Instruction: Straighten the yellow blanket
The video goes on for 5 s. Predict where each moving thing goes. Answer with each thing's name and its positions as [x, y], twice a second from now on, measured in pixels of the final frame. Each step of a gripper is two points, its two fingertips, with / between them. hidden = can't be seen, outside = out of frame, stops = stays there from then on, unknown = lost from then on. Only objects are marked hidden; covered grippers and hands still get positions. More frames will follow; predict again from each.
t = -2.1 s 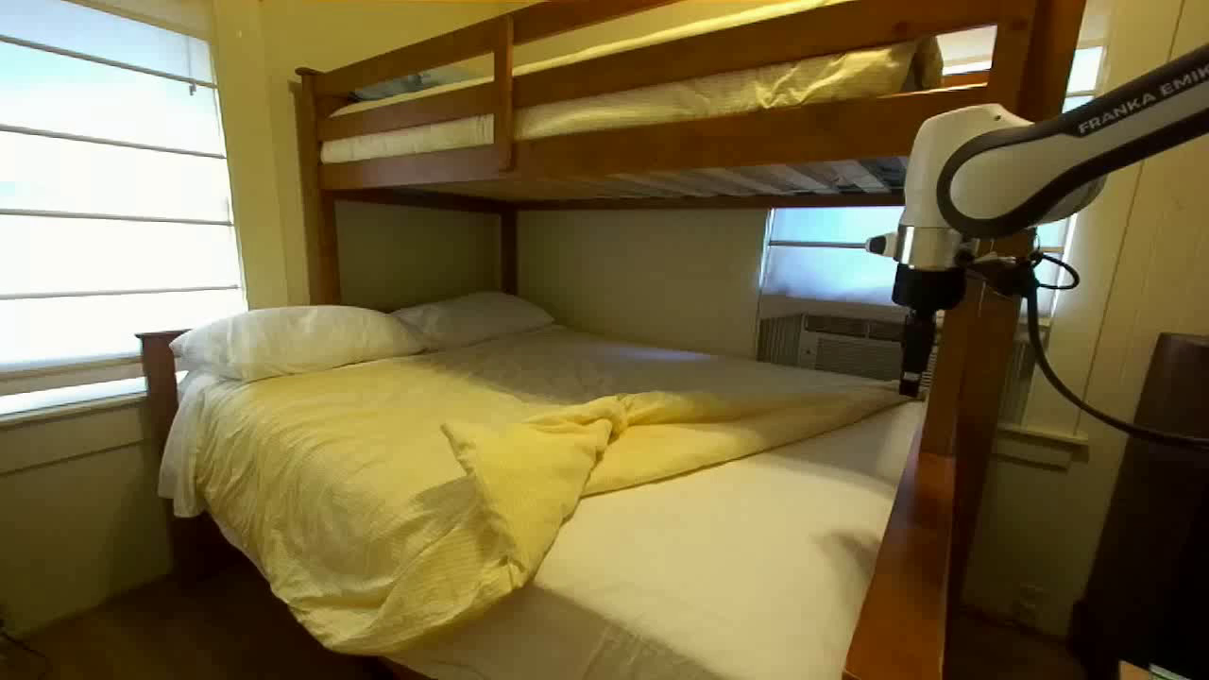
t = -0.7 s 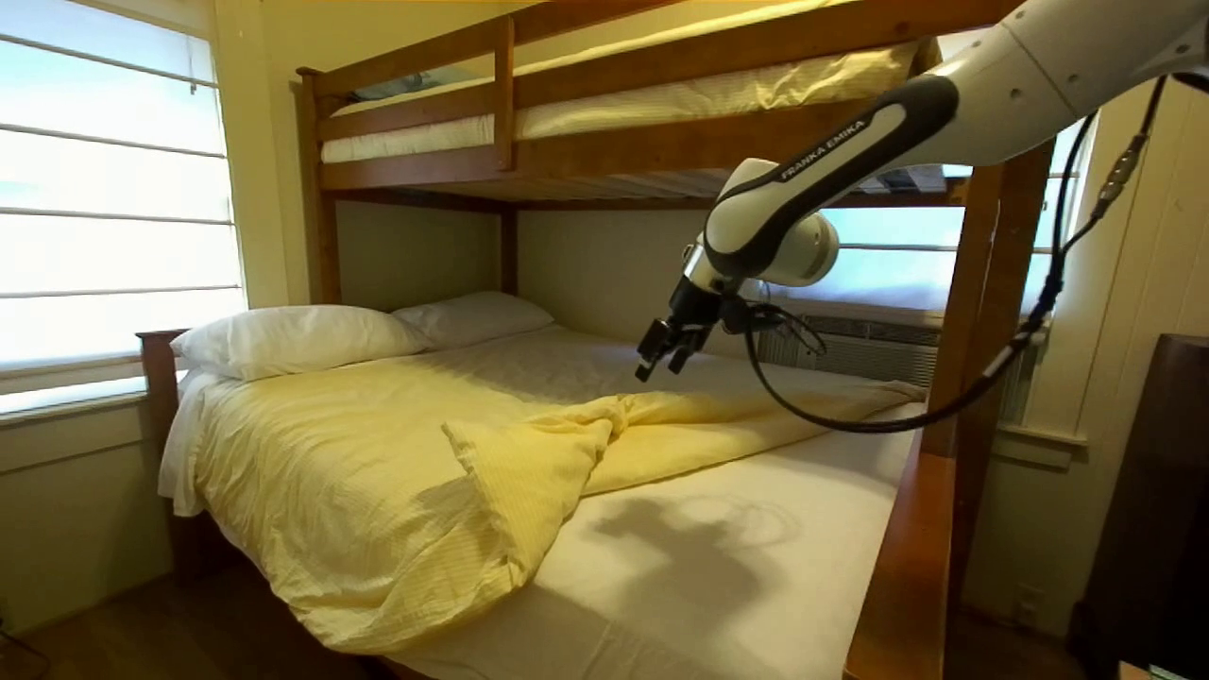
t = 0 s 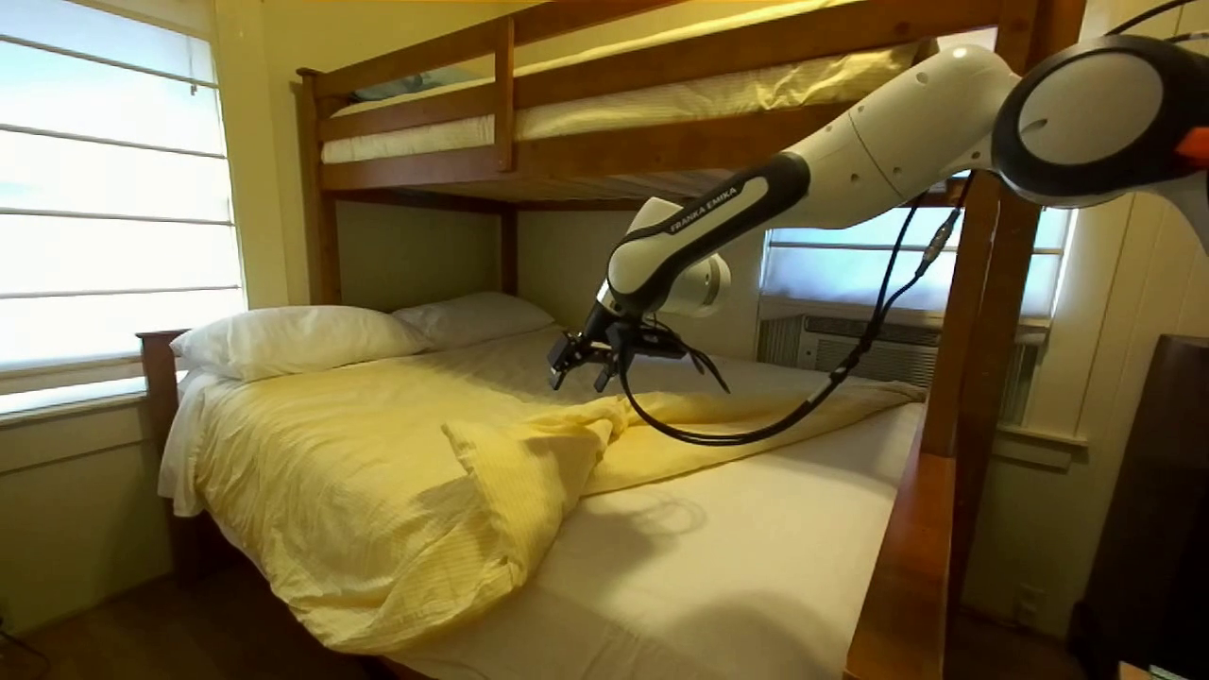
gripper: [597, 389]/[557, 387] [595, 387]/[555, 385] [561, 420]/[521, 420] [531, 444]/[507, 446] [515, 448]/[512, 448] [504, 436]/[504, 436] [505, 404]/[505, 404] [555, 434]/[554, 434] [558, 435]/[557, 435] [590, 455]/[590, 455] [689, 482]/[689, 482]

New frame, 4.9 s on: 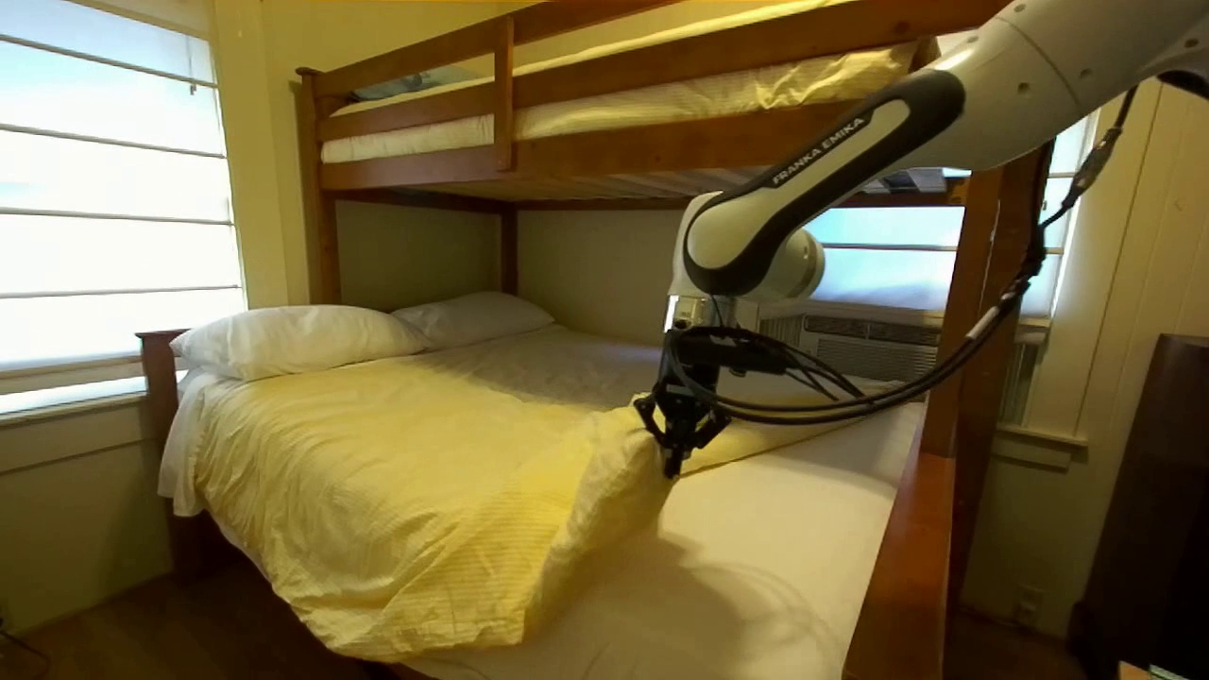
yellow blanket: [484, 470] [510, 489] stops
gripper: [673, 476]/[673, 476] [820, 524]/[819, 524] [922, 537]/[921, 537] [915, 521]/[883, 521] [873, 414]/[811, 423] [864, 409]/[795, 418] [811, 404]/[759, 411] [743, 424]/[700, 430] [732, 417]/[691, 423] [701, 418]/[666, 424] [677, 445]/[655, 449]

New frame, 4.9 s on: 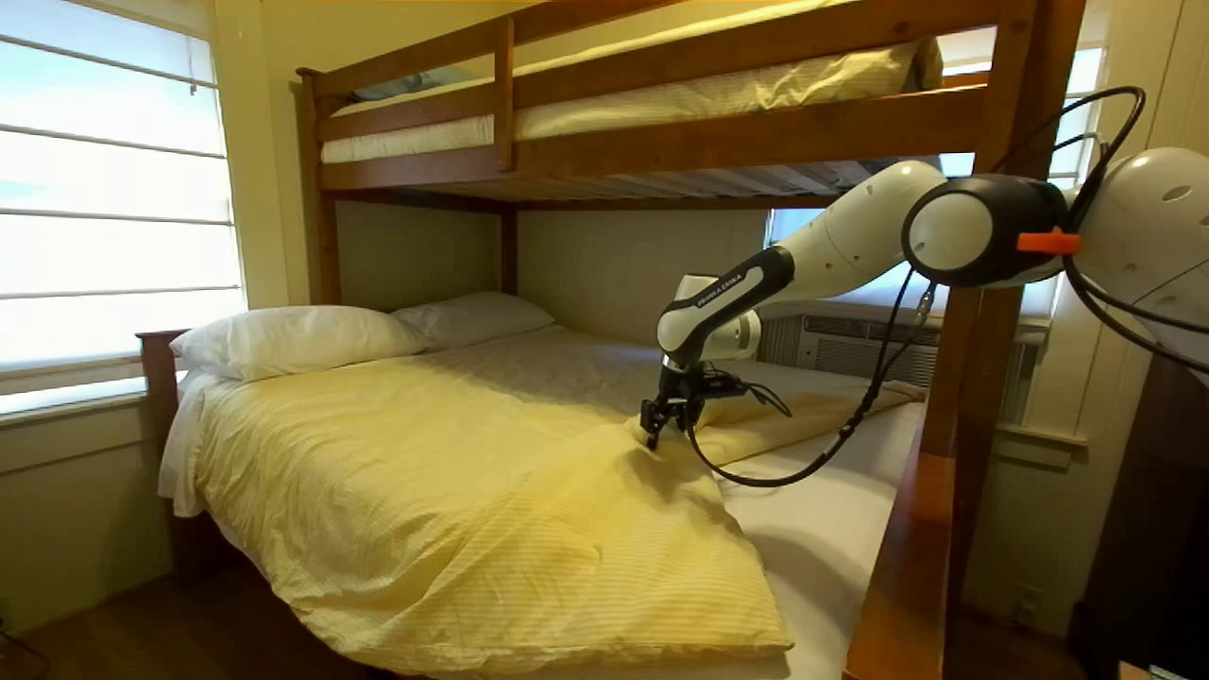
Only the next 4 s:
yellow blanket: [512, 491] [512, 491] [516, 491] [524, 493] [538, 495] [549, 495] stops
gripper: [678, 443]/[654, 447] [673, 449]/[666, 450] [690, 446]/[688, 447] [762, 439]/[759, 439] [832, 451]/[829, 452] [891, 451]/[881, 452] [1019, 410]/[970, 426] [885, 388]/[827, 408] [783, 396]/[734, 413]

